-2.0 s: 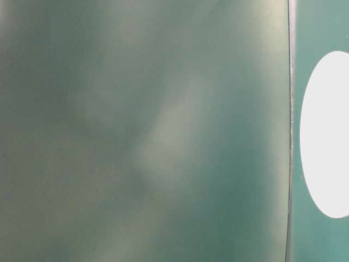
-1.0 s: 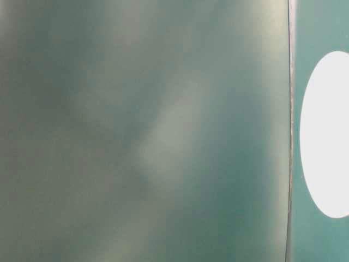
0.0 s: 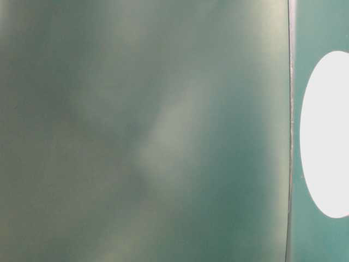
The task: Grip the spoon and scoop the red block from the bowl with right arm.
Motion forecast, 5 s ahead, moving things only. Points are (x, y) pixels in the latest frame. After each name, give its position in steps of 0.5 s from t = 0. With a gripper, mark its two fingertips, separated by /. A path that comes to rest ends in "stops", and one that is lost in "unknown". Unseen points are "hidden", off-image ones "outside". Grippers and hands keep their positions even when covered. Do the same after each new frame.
red plastic spoon: hidden hidden hidden hidden hidden hidden hidden hidden (328, 10) (242, 22) (208, 52)

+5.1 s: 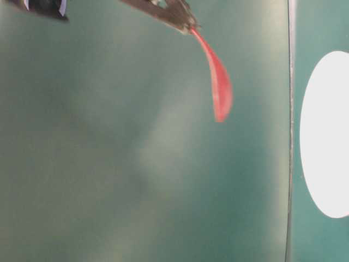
red plastic spoon: (212, 62) (251, 80) (302, 77) (333, 71) (338, 101) (325, 128) (313, 121) (291, 102) (258, 91) (213, 103) (176, 114)
small red-orange block: hidden hidden hidden hidden hidden (347, 186) (340, 171) (308, 147) (263, 130) (216, 143) (182, 154)
black robot gripper: (189, 32)/(196, 27) (227, 61)/(234, 56) (272, 64)/(275, 59) (305, 61)/(306, 56) (313, 90)/(315, 85) (303, 117)/(305, 113) (291, 108)/(293, 104) (271, 84)/(275, 79) (242, 67)/(247, 62) (197, 78)/(203, 73) (161, 91)/(169, 86)

